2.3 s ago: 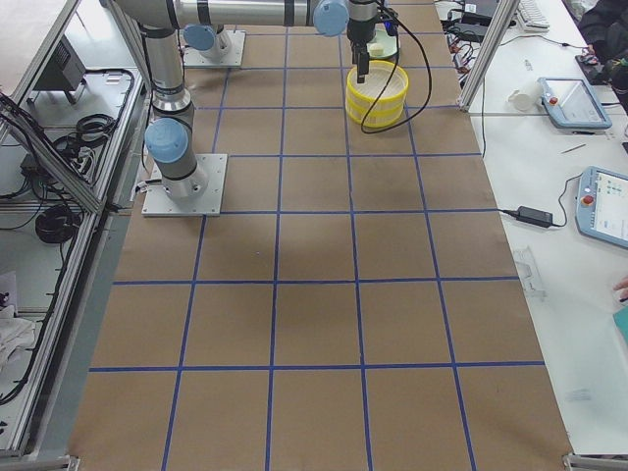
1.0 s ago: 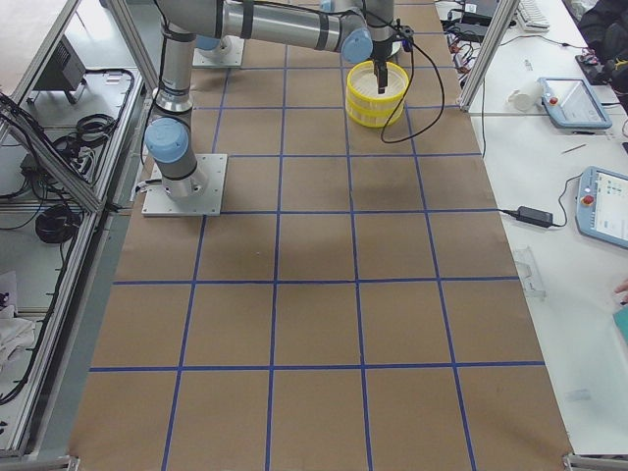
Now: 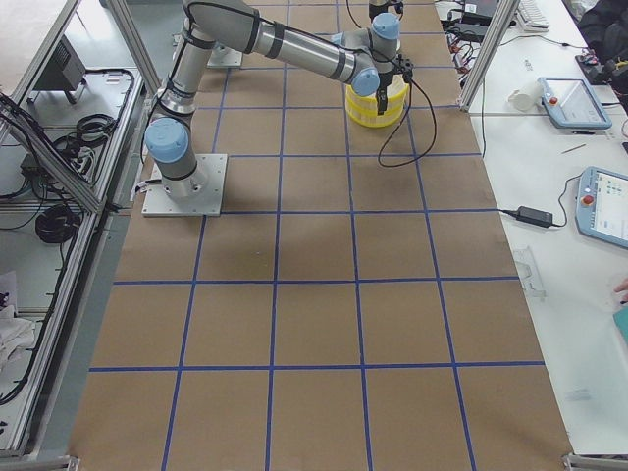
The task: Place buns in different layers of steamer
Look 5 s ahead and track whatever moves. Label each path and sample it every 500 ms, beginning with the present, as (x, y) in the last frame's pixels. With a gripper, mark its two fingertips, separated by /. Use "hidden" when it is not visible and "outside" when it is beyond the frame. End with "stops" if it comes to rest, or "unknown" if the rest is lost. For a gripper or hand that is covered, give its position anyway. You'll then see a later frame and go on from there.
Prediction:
yellow steamer layer: (377, 87) (374, 87) (375, 78) (378, 88) (381, 103) (385, 118) (385, 122) (384, 123) (384, 113) (385, 96) (384, 82)
robot's left gripper: (375, 38)/(379, 49) (374, 44)/(379, 55) (375, 51)/(377, 56) (378, 41)/(379, 43) (377, 42)/(378, 43) (373, 70)/(374, 71) (375, 91)/(375, 92) (374, 81)/(376, 87) (373, 73)/(375, 81) (374, 41)/(374, 53) (372, 9)/(373, 22)
robot's right gripper: (378, 98)/(380, 115) (377, 109)/(378, 110) (378, 100)/(378, 102) (383, 99)/(383, 100) (392, 120)/(392, 122) (394, 144)/(394, 146) (393, 149)/(393, 151) (392, 149)/(393, 151) (392, 148)/(392, 150) (390, 125)/(390, 127) (386, 99)/(386, 101)

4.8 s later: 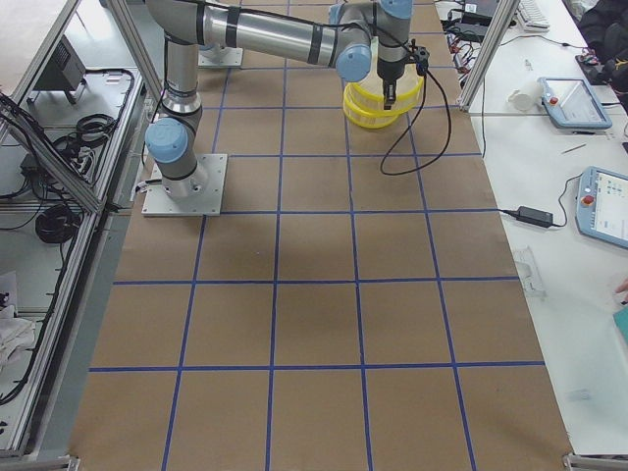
robot's left gripper: (374, 19)/(375, 32) (367, 7)/(368, 20) (367, 20)/(368, 34) (367, 28)/(370, 41) (367, 33)/(370, 43) (367, 34)/(369, 42) (367, 34)/(369, 42) (367, 36)/(369, 41) (370, 32)/(371, 34) (370, 28)/(371, 29) (368, 18)/(368, 19)
robot's right gripper: (387, 108)/(387, 110) (381, 95)/(381, 97) (374, 99)/(373, 101) (372, 104)/(371, 106) stops

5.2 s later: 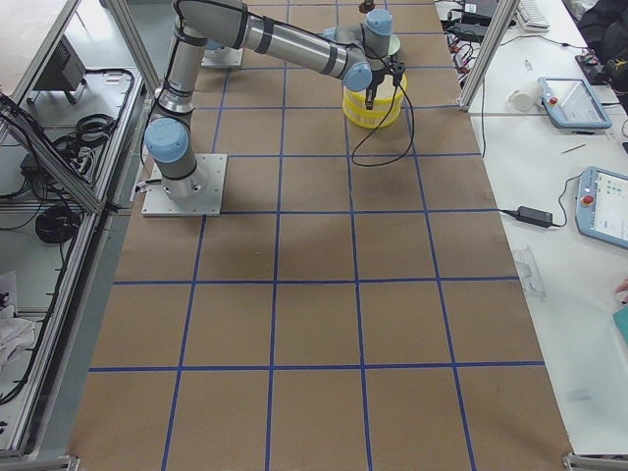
robot's left gripper: (366, 11)/(367, 13) (367, 7)/(367, 8) (366, 8)/(366, 9) (365, 8)/(366, 10) (365, 9)/(365, 10) (365, 9)/(365, 10) (365, 9)/(365, 10) (365, 9)/(365, 11) (365, 9)/(365, 11) (367, 10)/(368, 12) (372, 26)/(372, 27)
robot's right gripper: (369, 108)/(369, 109) (370, 107)/(370, 109) (371, 106)/(370, 108) (369, 106)/(369, 108) (369, 106)/(369, 108) (369, 107)/(368, 108) (368, 107)/(368, 108) (368, 106)/(367, 109) (371, 99)/(370, 105) (370, 84)/(369, 92) (365, 84)/(366, 95)

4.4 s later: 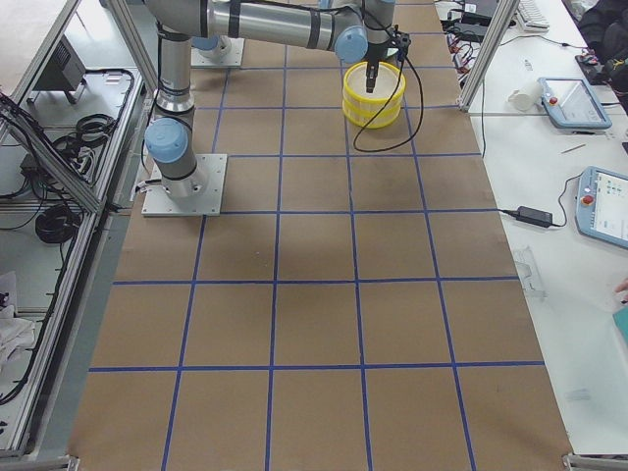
brown bun: hidden hidden hidden (375, 63) (373, 68) (371, 76) (370, 79) stops
robot's left gripper: (367, 10)/(367, 11) (371, 23)/(372, 24) (374, 49)/(374, 50) (376, 64)/(376, 65) (374, 68)/(375, 71) (369, 57)/(372, 70) (368, 54)/(371, 68) (365, 38)/(369, 51) outside/(352, 8) outside outside
robot's right gripper: (371, 85)/(370, 93) (365, 84)/(366, 94) (364, 79)/(367, 99) (365, 77)/(368, 97) (364, 78)/(367, 98) (364, 79)/(367, 98) (364, 79)/(367, 99) (364, 79)/(367, 99) (364, 80)/(367, 99) (364, 74)/(367, 94) (362, 68)/(366, 87)

